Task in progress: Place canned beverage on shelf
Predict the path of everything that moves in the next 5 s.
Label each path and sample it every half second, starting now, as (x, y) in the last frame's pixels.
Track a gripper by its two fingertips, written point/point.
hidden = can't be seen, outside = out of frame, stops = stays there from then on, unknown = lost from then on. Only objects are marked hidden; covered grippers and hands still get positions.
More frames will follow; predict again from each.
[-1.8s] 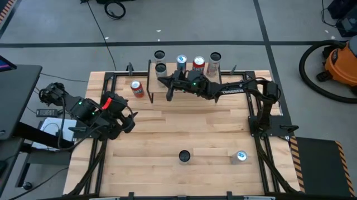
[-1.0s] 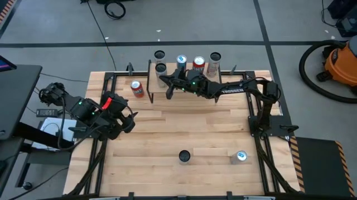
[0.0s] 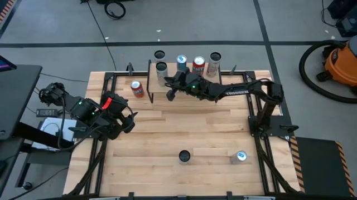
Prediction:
robot's right gripper: (165, 77)/(165, 77) (170, 69)/(170, 68) (170, 63)/(170, 63) (169, 65)/(169, 65) (169, 65)/(169, 65) (168, 66)/(168, 66) (167, 68)/(167, 68) (166, 69)/(166, 69) (167, 69)/(167, 69) (163, 71)/(163, 70) (176, 76)/(176, 76)

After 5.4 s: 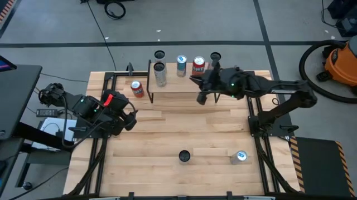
robot's right gripper: (190, 78)/(190, 77) (194, 85)/(196, 77) (198, 90)/(201, 79) (204, 111)/(204, 101) (208, 137)/(205, 126) (201, 158)/(198, 147) (194, 155)/(191, 143) (196, 158)/(189, 141) (190, 164)/(185, 147) (190, 162)/(186, 146) (188, 165)/(183, 150)

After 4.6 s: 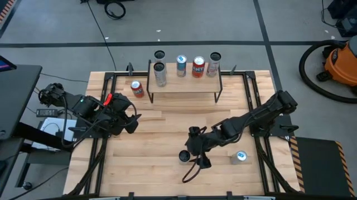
silver can with black top: (185, 157) (185, 157) (185, 157) (184, 156) (184, 155) (183, 151) hidden hidden hidden (201, 81) (205, 79)
robot's right gripper: (190, 163)/(185, 146) (187, 165)/(182, 150) (185, 165)/(181, 151) (183, 162)/(181, 151) (181, 160)/(181, 149) (179, 155)/(181, 144) (177, 145)/(182, 135) (177, 126)/(184, 117) (181, 103)/(189, 96) (192, 81)/(202, 76) (198, 71)/(209, 68)

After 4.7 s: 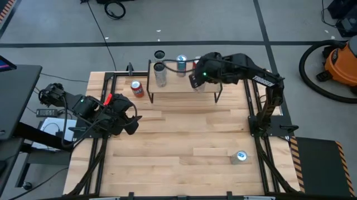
silver can with black top: (201, 81) (208, 79) (215, 77) stops
robot's right gripper: (196, 76)/(206, 72) (199, 69)/(210, 66) (209, 67)/(219, 64) (214, 70)/(224, 68) (210, 70)/(220, 68) (211, 72)/(221, 70) (209, 72)/(220, 70) (209, 73)/(220, 70) (209, 71)/(221, 69) (211, 69)/(223, 67) (213, 76)/(223, 71)

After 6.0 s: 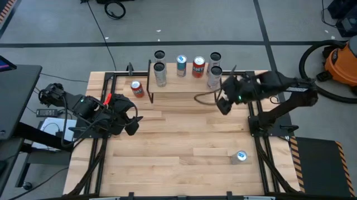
robot's right gripper: (216, 102)/(224, 94) (225, 125)/(234, 117) (236, 144)/(244, 136) (241, 157)/(250, 148) (239, 159)/(248, 149) (237, 161)/(247, 152) (240, 159)/(249, 151) (240, 161)/(249, 153) (238, 162)/(246, 154) (236, 159)/(245, 152) (235, 158)/(243, 152)

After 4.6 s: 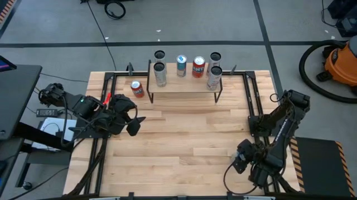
silver can with blue tab: (239, 158) (239, 158) (235, 153) hidden hidden hidden hidden (216, 162) (216, 168) (218, 169) (220, 167)
robot's left gripper: (137, 106)/(145, 117) (137, 106)/(145, 117) (139, 106)/(147, 117) (140, 105)/(148, 118) (140, 105)/(148, 118) (140, 106)/(148, 118) (143, 106)/(150, 118) stops
robot's right gripper: (236, 159)/(244, 151) (234, 158)/(242, 153) (231, 153)/(240, 151) (224, 141)/(234, 141) (220, 145)/(227, 139) (218, 152)/(220, 142) (217, 158)/(216, 147) (220, 167)/(214, 157) (224, 174)/(215, 166) (228, 173)/(217, 170) (230, 173)/(219, 171)

